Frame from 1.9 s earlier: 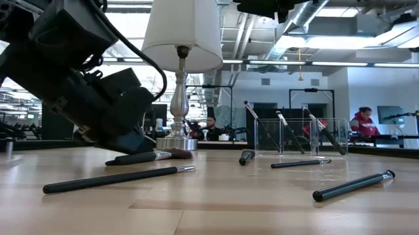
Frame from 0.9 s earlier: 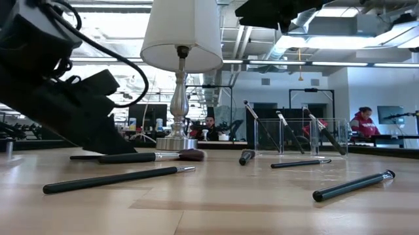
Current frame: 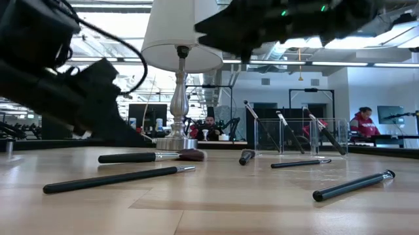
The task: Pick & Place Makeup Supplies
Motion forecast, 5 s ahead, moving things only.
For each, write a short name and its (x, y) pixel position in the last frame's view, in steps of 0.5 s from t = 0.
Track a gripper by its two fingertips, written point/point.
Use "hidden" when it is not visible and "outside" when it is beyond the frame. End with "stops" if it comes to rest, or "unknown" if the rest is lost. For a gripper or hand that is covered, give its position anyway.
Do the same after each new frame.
thin black makeup brush: (124, 140) (131, 95) (139, 58) (140, 48) (141, 42) (142, 34) (158, 29) (233, 58) (283, 88) (275, 110) (269, 128)
robot's left gripper: (142, 140)/(143, 140) (150, 93)/(150, 92) (153, 55)/(153, 54) (155, 46)/(155, 45) (155, 42)/(156, 41) (155, 38)/(155, 33) outside (149, 28)/(151, 25) (158, 47)/(161, 44) (165, 89)/(168, 86) (162, 132)/(166, 129)
robot's right gripper: (194, 29)/(196, 40) (177, 76)/(180, 90) (158, 40)/(159, 55) (155, 37)/(155, 45) (156, 37)/(156, 38) (157, 31)/(157, 31) (170, 16)/(170, 17) (275, 40)/(275, 40) (270, 68)/(271, 68) (267, 111)/(269, 110) (252, 80)/(258, 80)

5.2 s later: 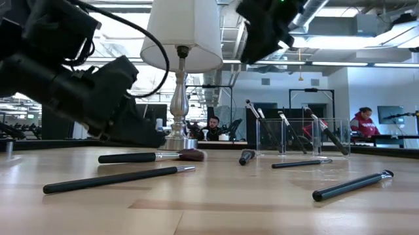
large fan makeup brush: (152, 157) (151, 156) (146, 118) (145, 46) (146, 46) (148, 49) (150, 53) (154, 54) (155, 56) (170, 56) (254, 44)
robot's left gripper: (161, 146)/(165, 144) (151, 172)/(154, 175) (164, 116)/(165, 115) (156, 36)/(158, 34) (156, 53)/(157, 52) (151, 58)/(153, 58) (153, 55)/(155, 55) (154, 55)/(156, 55) (155, 55)/(158, 54) (139, 52)/(145, 51) (134, 52)/(141, 51)
robot's right gripper: (241, 62)/(248, 64) (234, 55)/(241, 58) (208, 23)/(211, 30) (188, 26)/(192, 35) (162, 23)/(167, 41) (158, 38)/(162, 55) (154, 47)/(160, 63) (153, 50)/(156, 57) (153, 48)/(155, 52) (164, 52)/(166, 54) (267, 29)/(269, 30)

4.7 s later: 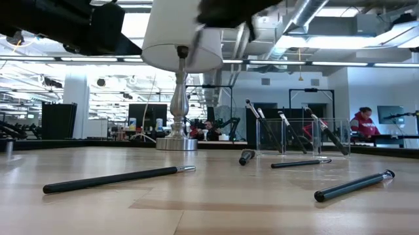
large fan makeup brush: (200, 30) (301, 56) (298, 91) (294, 120) (289, 122) stops
robot's left gripper: (134, 51)/(141, 51) (135, 53)/(142, 53) (137, 55)/(144, 53) (161, 67)/(166, 60) (200, 92)/(207, 85) (232, 117)/(242, 114) (246, 148)/(257, 146) (239, 156)/(249, 158) (224, 83)/(231, 76) (176, 126)/(182, 123) (155, 176)/(164, 178)
robot's right gripper: (197, 22)/(199, 24) (293, 53)/(295, 54) (292, 94)/(295, 94) (284, 117)/(288, 116) (263, 65)/(271, 66) (264, 55)/(271, 58) (246, 35)/(253, 40) (245, 34)/(251, 39) (251, 32)/(255, 39) stops

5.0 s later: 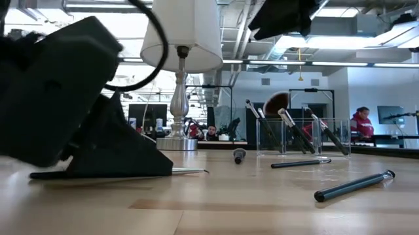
long black eyeliner brush: (119, 174) (115, 172) (113, 173) (95, 136) (103, 45) (104, 25) (102, 22) (101, 22) (160, 30) (279, 56) (333, 83)
robot's left gripper: (155, 176)/(164, 178) (144, 192)/(149, 198) (154, 173)/(155, 173) (143, 132)/(143, 132) (141, 34)/(141, 33) (140, 26)/(140, 26) (136, 21)/(136, 20) (134, 20)/(135, 14) outside (126, 10)/(127, 1) (146, 53)/(150, 46)
robot's right gripper: (250, 30)/(255, 38) (247, 35)/(251, 43) (217, 7)/(219, 24) (182, 34)/(186, 51) (152, 47)/(157, 72) (134, 1)/(135, 22) (134, 9)/(134, 14) (134, 11)/(135, 12) (149, 39)/(149, 39) (301, 41)/(302, 41) (326, 73)/(326, 73)

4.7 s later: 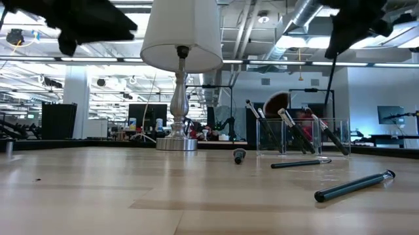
long black eyeliner brush: (333, 70) (333, 92) (334, 113) (335, 120) (335, 123) (335, 123) (335, 123) (335, 123) (335, 123) (335, 123) hidden
robot's left gripper: (134, 36)/(137, 28) (148, 55)/(151, 47) (148, 54)/(151, 46) (156, 69)/(159, 61) (249, 92)/(255, 85) (287, 89)/(293, 84) (291, 97)/(301, 92) (290, 104)/(303, 100) (213, 53)/(217, 40) (202, 65)/(205, 53) (202, 63)/(206, 50)
robot's right gripper: (327, 58)/(327, 58) (323, 85)/(324, 85) (323, 109)/(326, 107) (306, 70)/(311, 70) (306, 15)/(309, 21) outside outside/(363, 4) outside/(342, 0) (315, 117)/(303, 118) (298, 157)/(287, 157) (297, 178)/(291, 177)

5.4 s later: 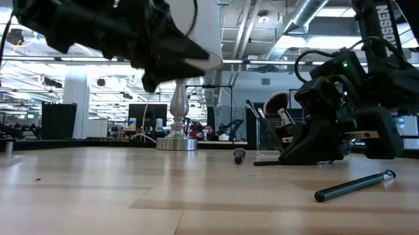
small black eyeshadow brush: (293, 162) (280, 157) (276, 151) (265, 147) (262, 146) (258, 145) (253, 143) (224, 95) (205, 33) (210, 19) (213, 11)
robot's left gripper: (205, 73)/(209, 59) (248, 143)/(256, 137) (249, 139)/(257, 135) (243, 151)/(251, 146) (242, 154)/(247, 150) (242, 154)/(245, 152) (243, 154)/(243, 154) (247, 130)/(248, 130) (204, 39)/(204, 38) (214, 28)/(214, 27) (212, 14)/(212, 13)
robot's right gripper: (287, 170)/(286, 169) (267, 159)/(266, 158) (266, 151)/(266, 151) (253, 149)/(253, 149) (253, 151)/(253, 150) (251, 149)/(251, 148) (252, 149)/(249, 147) (234, 52)/(232, 55) outside (240, 0)/(239, 5) outside

